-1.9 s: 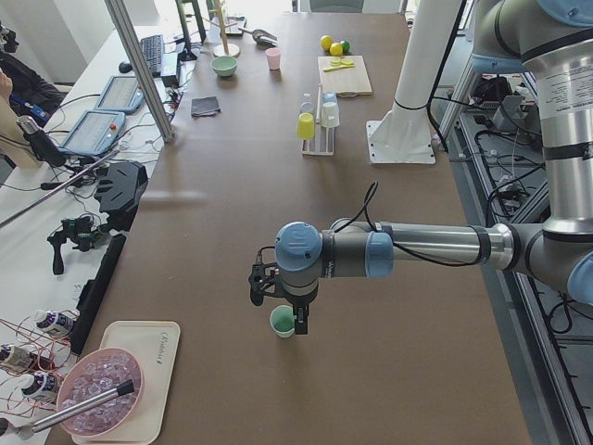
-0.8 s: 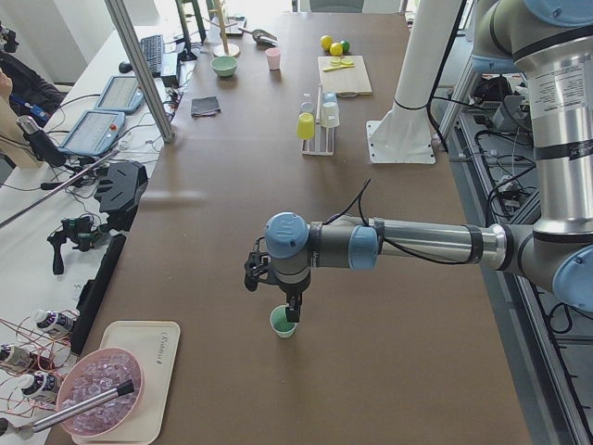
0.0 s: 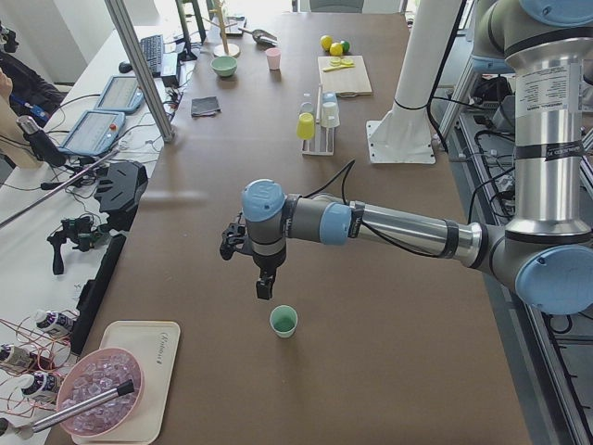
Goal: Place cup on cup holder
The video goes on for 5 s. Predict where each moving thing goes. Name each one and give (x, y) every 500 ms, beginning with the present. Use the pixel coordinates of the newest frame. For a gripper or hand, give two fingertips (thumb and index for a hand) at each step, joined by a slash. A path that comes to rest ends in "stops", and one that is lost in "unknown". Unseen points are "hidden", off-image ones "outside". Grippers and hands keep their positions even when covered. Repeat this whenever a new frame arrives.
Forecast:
hand on the right: outside outside outside outside (5, 65)/(2, 70) (4, 68)/(1, 73) (3, 70)/(0, 75) (3, 70)/(0, 74) (6, 71)/(6, 77) (9, 73)/(14, 81) (12, 74)/(20, 83)
robot's left gripper: (268, 295)/(277, 266) (254, 275)/(268, 252) (247, 260)/(267, 245) (249, 267)/(273, 256) (248, 271)/(277, 269) (254, 279)/(284, 279) (264, 293)/(293, 293) (271, 305)/(300, 306) (276, 322)/(305, 322) (277, 330)/(306, 331) (279, 336)/(308, 336)
robot's right gripper: (293, 8)/(295, 1) (293, 8)/(295, 1) (293, 8)/(294, 1) (293, 8)/(295, 1) (293, 10)/(293, 3) (290, 17)/(288, 9) (282, 30)/(277, 19) (283, 35)/(274, 25) (276, 42)/(265, 34) (272, 51)/(259, 44) (277, 57)/(262, 51)

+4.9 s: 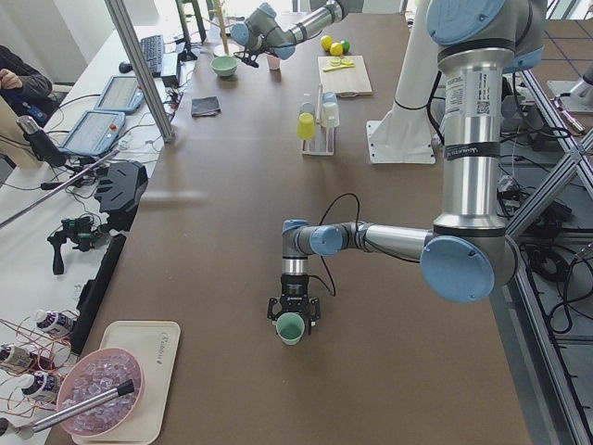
green cup: (290, 328) (293, 333) (297, 337) (300, 346) (296, 348) (280, 324) (259, 287) (248, 258) (249, 238) (254, 214) (268, 179)
robot's left gripper: (278, 334)/(308, 335) (280, 339)/(310, 339) (283, 346)/(313, 346) (285, 350)/(315, 352) (285, 352)/(308, 353) (268, 332)/(290, 334) (240, 288)/(261, 292) (232, 253)/(253, 259) (232, 237)/(251, 238) (238, 215)/(256, 212) (244, 181)/(263, 179)

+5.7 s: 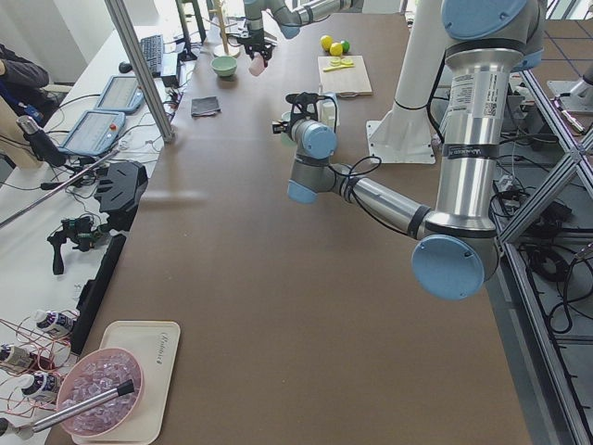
green cup: (289, 129) (305, 125) (321, 122) (329, 121) (330, 123) (331, 125) hidden hidden hidden hidden hidden
pink cup: (258, 64) (257, 67) (257, 69) (263, 72) (276, 76) (289, 80) (296, 83) (302, 85) (306, 88) (306, 93) (306, 99)
robot's left gripper: (280, 124)/(299, 123) (304, 101)/(322, 99) (315, 98)/(332, 96) (320, 105)/(337, 104) (324, 109)/(340, 108) (323, 111)/(339, 110) (320, 111)/(342, 110) (314, 107)/(336, 106) (292, 124)/(315, 123) (267, 171)/(289, 166) (252, 221)/(272, 211)
robot's right gripper: (266, 68)/(255, 65) (258, 68)/(246, 65) (259, 69)/(246, 66) (270, 82)/(256, 79) (283, 84)/(269, 80) (296, 86)/(282, 83) (307, 88)/(292, 85) (313, 90)/(298, 88) stops

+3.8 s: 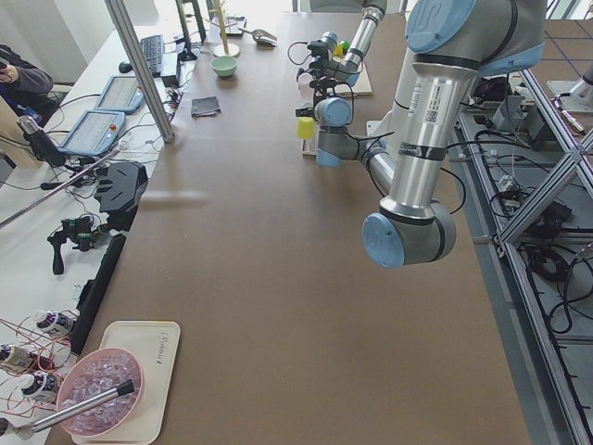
pink cup: (306, 86) (306, 91) (306, 97) (306, 102) stops
hand on the right: (9, 67)/(3, 70) (9, 66)/(2, 69) (9, 66)/(2, 68) (8, 65)/(2, 68) (10, 62)/(3, 64) (10, 59)/(3, 61) (11, 56)/(3, 57) (11, 61)/(11, 67) (10, 67)/(18, 75) stops
robot's left gripper: (302, 113)/(324, 112) (276, 152)/(298, 149) (256, 205)/(276, 197) (255, 248)/(272, 232) (263, 283)/(273, 259) (271, 300)/(274, 270) (279, 305)/(279, 273) (276, 314)/(283, 282) (275, 317)/(283, 285) (268, 322)/(278, 290) (269, 321)/(276, 288)
robot's right gripper: (314, 90)/(299, 87) (313, 90)/(299, 87) (313, 89)/(298, 86) (313, 86)/(294, 83) (305, 77)/(286, 74) (300, 64)/(283, 63) (289, 47)/(278, 46) (276, 32)/(273, 28) (284, 17)/(284, 11) (291, 4)/outside (293, 1)/outside

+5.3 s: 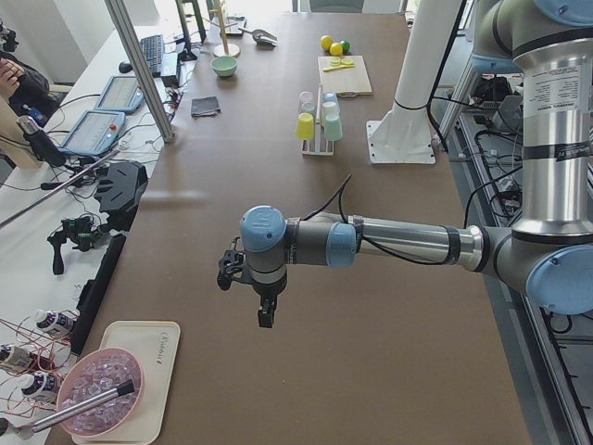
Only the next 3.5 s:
hand on the right: (13, 65)/(21, 72) (23, 72)/(24, 79) (32, 78)/(27, 84) outside outside outside outside outside

